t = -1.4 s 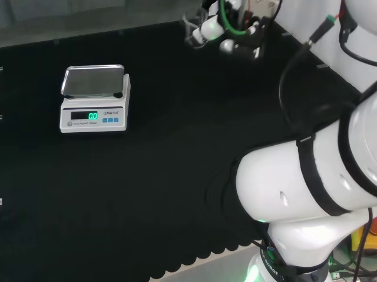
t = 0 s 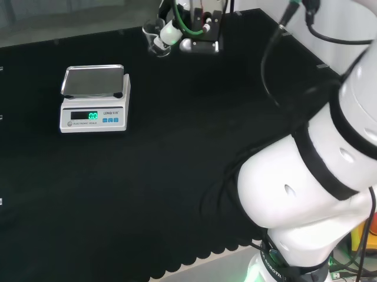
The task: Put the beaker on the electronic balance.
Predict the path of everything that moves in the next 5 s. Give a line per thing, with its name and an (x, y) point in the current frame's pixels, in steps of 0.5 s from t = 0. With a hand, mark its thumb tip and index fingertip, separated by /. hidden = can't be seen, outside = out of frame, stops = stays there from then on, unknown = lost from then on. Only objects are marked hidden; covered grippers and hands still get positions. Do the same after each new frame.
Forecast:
clear glass beaker: (157, 38) (138, 38) (127, 42) (112, 46) (97, 50) (91, 56) (92, 62) (94, 66) stops
robot hand: (152, 49)/(159, 27) (135, 49)/(140, 27) (124, 52)/(128, 31) (109, 56)/(114, 36) (95, 60)/(99, 40) (88, 65)/(93, 46) (90, 70)/(95, 51) (92, 74)/(97, 55) (94, 79)/(98, 59) (95, 80)/(98, 59) (85, 61)/(94, 39)

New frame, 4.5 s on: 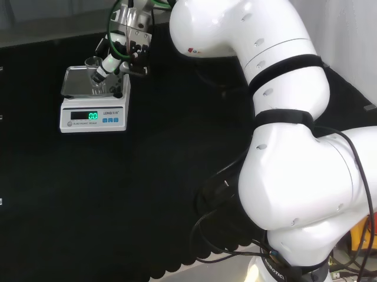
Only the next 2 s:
robot hand: (95, 80)/(98, 59) (85, 61)/(94, 39) (84, 58)/(92, 35) (99, 30)/(107, 12) (121, 20)/(127, 3)

